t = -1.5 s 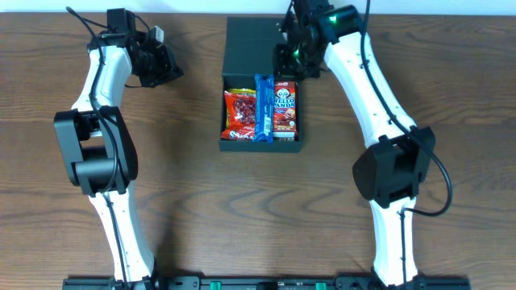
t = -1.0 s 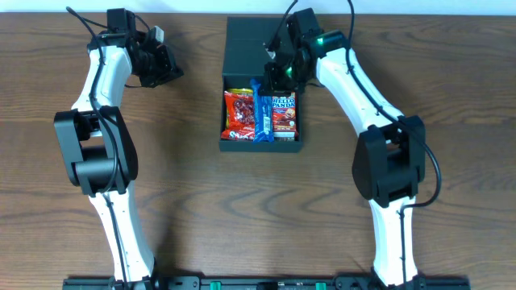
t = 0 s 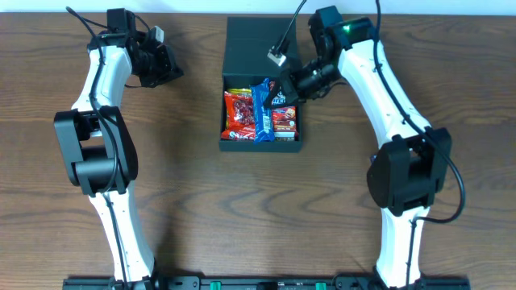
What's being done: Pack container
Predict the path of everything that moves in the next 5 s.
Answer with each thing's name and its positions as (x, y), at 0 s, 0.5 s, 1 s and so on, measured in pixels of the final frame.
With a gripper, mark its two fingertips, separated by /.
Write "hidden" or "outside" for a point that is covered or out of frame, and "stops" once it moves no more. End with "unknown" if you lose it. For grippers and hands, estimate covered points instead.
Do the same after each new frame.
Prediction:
robot's right gripper: (265, 108)/(265, 108) (262, 126)/(262, 126) (258, 125)/(258, 125) (253, 136)/(253, 136) (255, 131)/(255, 131) (257, 112)/(257, 112) (355, 88)/(355, 88) (367, 137)/(381, 153) (377, 143)/(391, 163) (375, 149)/(391, 172) (375, 149)/(389, 170)

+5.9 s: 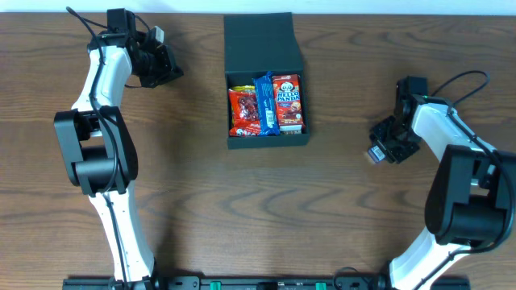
dark green box with hinged lid: (264, 81) (264, 81) (264, 81) (264, 81) (264, 81) (264, 81) (264, 81) (263, 82) (260, 86) (257, 89) (257, 89)
long blue snack bar: (267, 105) (267, 105) (267, 105) (267, 105) (267, 105) (267, 105) (267, 105) (264, 106) (258, 111) (256, 114) (256, 114)
small blue pack with barcode: (384, 150) (348, 70) (271, 47) (256, 84) (242, 100) (235, 101) (235, 101) (233, 102) (229, 105) (227, 110) (226, 110)
red Hello Panda carton: (288, 102) (288, 102) (288, 102) (288, 102) (288, 102) (288, 102) (288, 102) (286, 104) (280, 110) (277, 114) (277, 114)
red candy bag: (245, 112) (245, 112) (245, 112) (245, 112) (245, 112) (245, 112) (245, 112) (243, 113) (237, 116) (234, 120) (234, 120)
yellow snack packet: (246, 109) (246, 109) (246, 109) (246, 109) (246, 109) (246, 109) (246, 109) (244, 109) (238, 113) (235, 116) (235, 116)
robot's left gripper: (182, 73)/(182, 72) (182, 73)/(182, 72) (176, 72)/(177, 72) (172, 71)/(173, 71) (173, 71)/(174, 71) (194, 66)/(195, 66) (205, 67)/(205, 67) (224, 79)/(224, 78) (219, 93)/(219, 93) (217, 103)/(218, 103) (214, 87)/(214, 86)
robot's right gripper: (377, 146)/(385, 156) (359, 62)/(369, 71) (262, 56)/(274, 58) (244, 101)/(257, 99) (234, 97)/(263, 91) (326, 47)/(326, 47) (316, 107)/(316, 107) (305, 106)/(305, 106) (295, 119)/(295, 119) (295, 120)/(295, 120) (318, 90)/(318, 90)

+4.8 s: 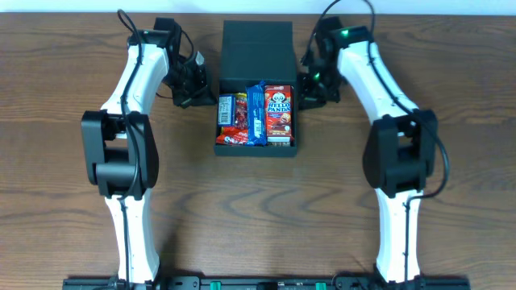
dark green box with hinged lid: (257, 89) (257, 89) (257, 89) (257, 89) (257, 88) (255, 83) (253, 76) (252, 73) (252, 74) (252, 83) (253, 102)
robot's left gripper: (216, 101)/(216, 100) (207, 67)/(208, 67) (210, 69)/(210, 69) (210, 70)/(211, 70) (210, 70)/(211, 70) (206, 63)/(206, 63) (201, 55)/(202, 54) (211, 41)/(211, 40) (221, 26)/(221, 26) (227, 10)/(227, 9) (229, 2)/(230, 2)
robot's right gripper: (302, 106)/(302, 106) (317, 67)/(317, 67) (301, 84)/(301, 84) (296, 65)/(296, 65) (291, 58)/(291, 58) (287, 51)/(287, 51) (284, 47)/(284, 47) (282, 50)/(282, 50) (283, 37)/(283, 37) (284, 37)/(284, 37) (284, 19)/(284, 19)

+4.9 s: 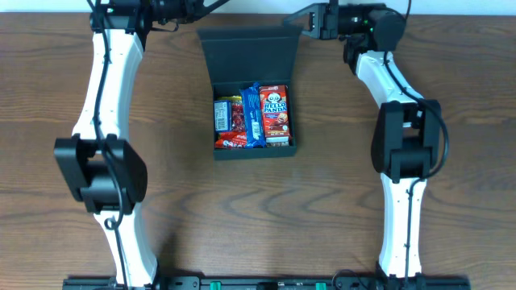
dark green box with hinged lid: (252, 91) (255, 127) (255, 125) (255, 123) stops
robot's left gripper: outside (227, 13)/(227, 13) (240, 40)/(240, 40) (225, 64)/(226, 64) (270, 106)/(270, 106) (270, 120)/(271, 120) (267, 132)/(268, 133) (267, 134)/(267, 134) (267, 134)/(267, 135) (261, 140)/(261, 140) (245, 131)/(246, 131)
robot's right gripper: (283, 25)/(283, 25) (288, 14)/(288, 14) (285, 10)/(285, 10) (300, 46)/(300, 46) (369, 80)/(369, 80) (347, 164)/(347, 164) (293, 182)/(293, 182) (278, 172)/(278, 172) (277, 154)/(277, 154) (263, 152)/(263, 152) (265, 161)/(265, 161)

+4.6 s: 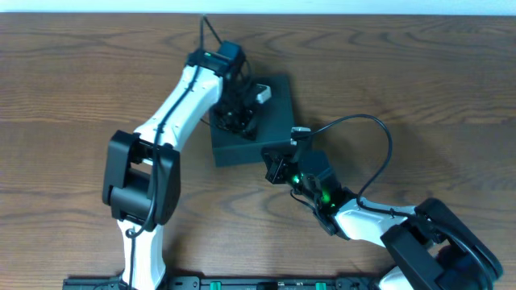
robot's left gripper: (252, 136)/(253, 136) (245, 131)/(246, 131) (246, 130)/(247, 130) (246, 130)/(247, 130) (244, 115)/(245, 115) (231, 80)/(232, 80) (178, 101)/(221, 119) (172, 127)/(216, 142) (146, 93)/(197, 109) (82, 154)/(131, 142) (108, 192)/(148, 178)
robot's right gripper: (263, 153)/(263, 153) (267, 159)/(267, 159) (265, 153)/(265, 153) (258, 151)/(258, 151) (284, 141)/(284, 141) (330, 119)/(333, 119) (323, 134)/(356, 122) (320, 158)/(351, 153) (319, 165)/(350, 161) stops

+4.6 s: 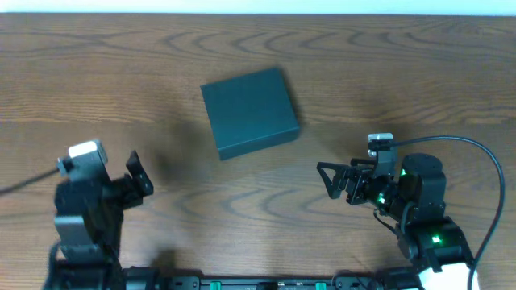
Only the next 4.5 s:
robot's left gripper: (87, 167)/(134, 153) (111, 195)/(150, 181) (115, 197)/(153, 183) stops
robot's right gripper: (319, 165)/(350, 161) (319, 165)/(350, 161) (319, 165)/(350, 161) (319, 165)/(350, 161) (319, 165)/(350, 161) (338, 172)/(375, 166) (359, 178)/(401, 175) stops

